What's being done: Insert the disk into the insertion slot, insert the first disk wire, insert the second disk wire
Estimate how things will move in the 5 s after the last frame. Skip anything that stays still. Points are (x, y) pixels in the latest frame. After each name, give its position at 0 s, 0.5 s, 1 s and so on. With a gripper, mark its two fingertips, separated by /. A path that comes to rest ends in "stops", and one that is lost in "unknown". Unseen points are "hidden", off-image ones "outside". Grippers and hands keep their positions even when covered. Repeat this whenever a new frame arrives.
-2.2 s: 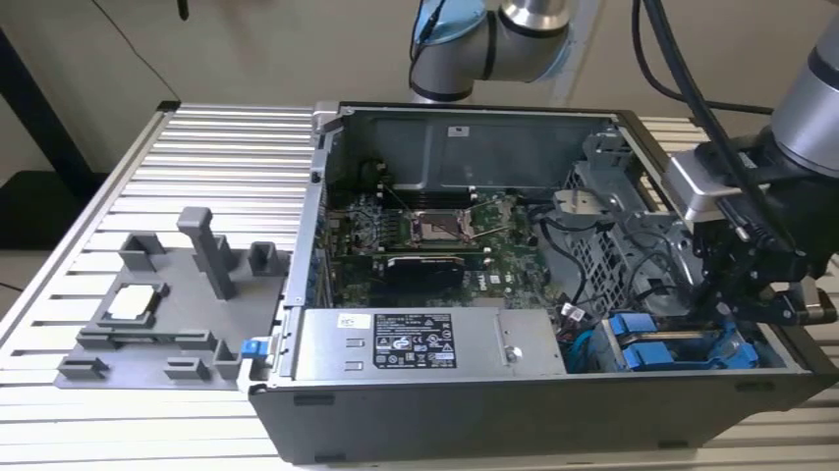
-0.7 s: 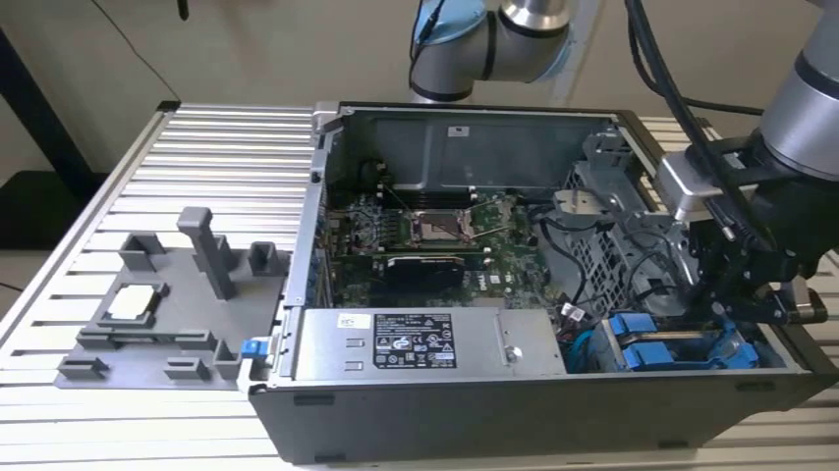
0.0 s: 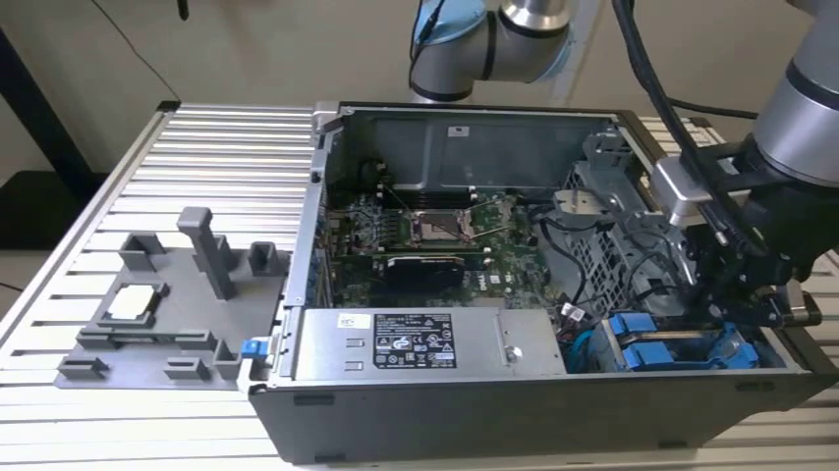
gripper: (699, 306)/(705, 315) (698, 307)/(703, 316) (696, 309)/(702, 318) (696, 310)/(701, 318) (695, 310)/(701, 318) (694, 306)/(703, 322) (696, 304)/(705, 320) (700, 300)/(709, 315) (705, 293)/(716, 309) (715, 282)/(726, 298) (715, 282)/(726, 298)

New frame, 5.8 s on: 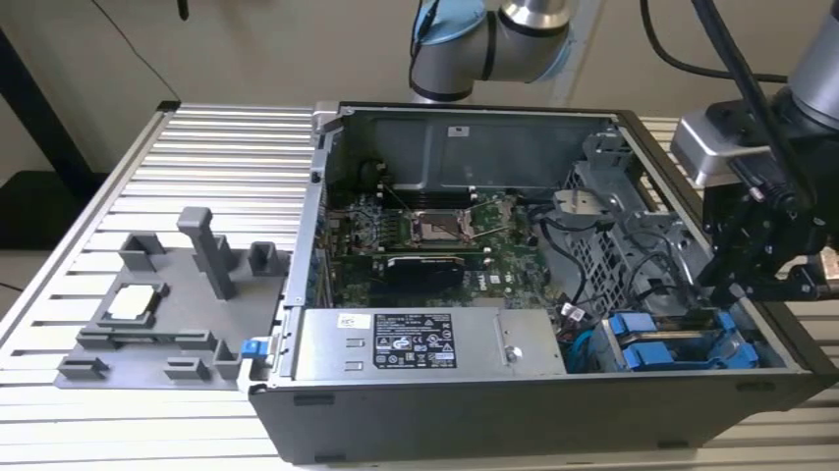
gripper: (713, 282)/(724, 298) (703, 278)/(712, 295) (689, 274)/(699, 290) (675, 263)/(683, 279) (664, 251)/(671, 267) (664, 242)/(671, 258) (665, 234)/(672, 250) (664, 233)/(671, 250) (659, 227)/(665, 243) (650, 214)/(656, 229) (649, 215)/(655, 229)

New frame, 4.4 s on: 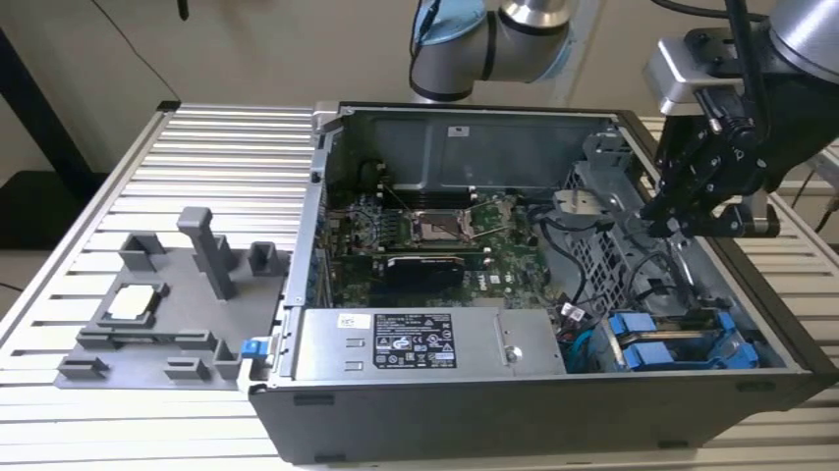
gripper: (651, 217)/(657, 232) (648, 213)/(655, 228) (650, 217)/(657, 231) (649, 215)/(657, 229) (641, 211)/(649, 225) (629, 211)/(636, 225) (617, 211)/(625, 226) (609, 211)/(617, 226) (605, 213)/(612, 227) stops

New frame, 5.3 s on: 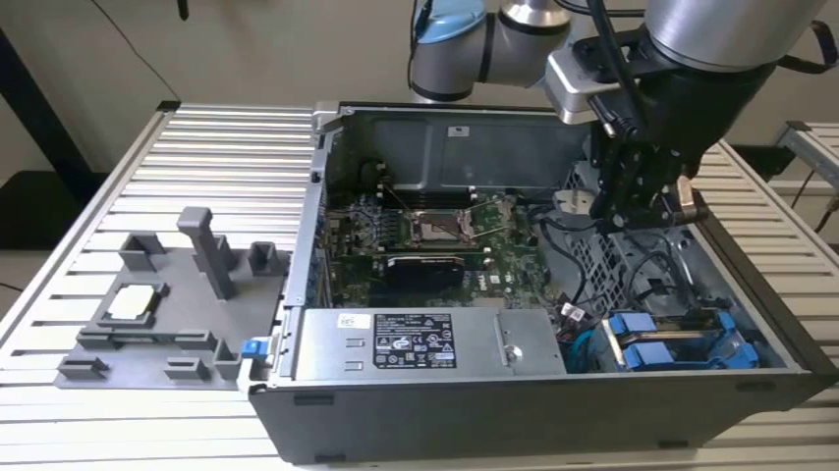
thick black disk cable: (560, 246) (560, 246) (560, 246) (560, 246) (562, 247) (567, 248) (572, 250) (577, 251) (582, 253) (591, 255) (596, 256)
gripper: (601, 215)/(608, 230) (603, 219)/(606, 225) (603, 220)/(606, 225) (603, 220)/(606, 225) (604, 224)/(607, 230) (610, 233)/(613, 239) (617, 243)/(620, 249) (624, 253)/(628, 258) (633, 260)/(637, 265) (643, 265)/(647, 271) (651, 269)/(655, 275)

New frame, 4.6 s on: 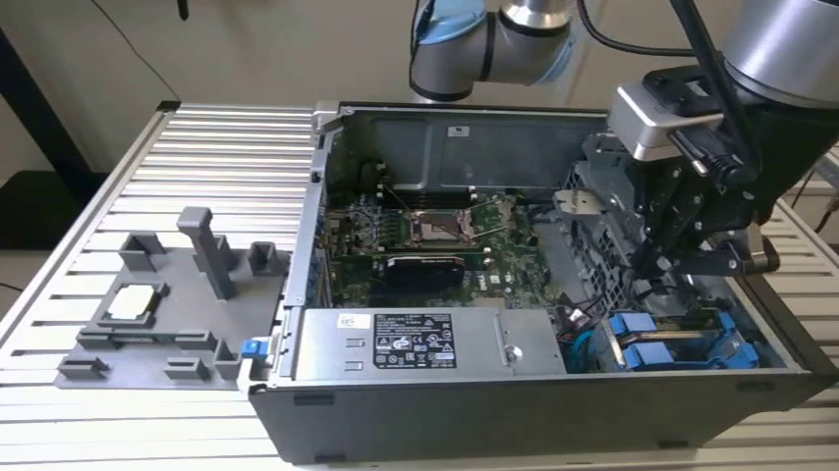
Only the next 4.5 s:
thick black disk cable: (593, 255) (597, 256) (602, 257) (606, 258) (609, 258) (612, 259) (615, 260) (619, 261) stops
gripper: (645, 266)/(649, 272) (651, 269)/(655, 275) (654, 271)/(658, 277) (660, 275)/(664, 281) (663, 279)/(667, 285) (668, 283)/(672, 289) (673, 287)/(677, 293) (677, 290)/(680, 296) (680, 294)/(684, 301) (683, 299)/(687, 305)

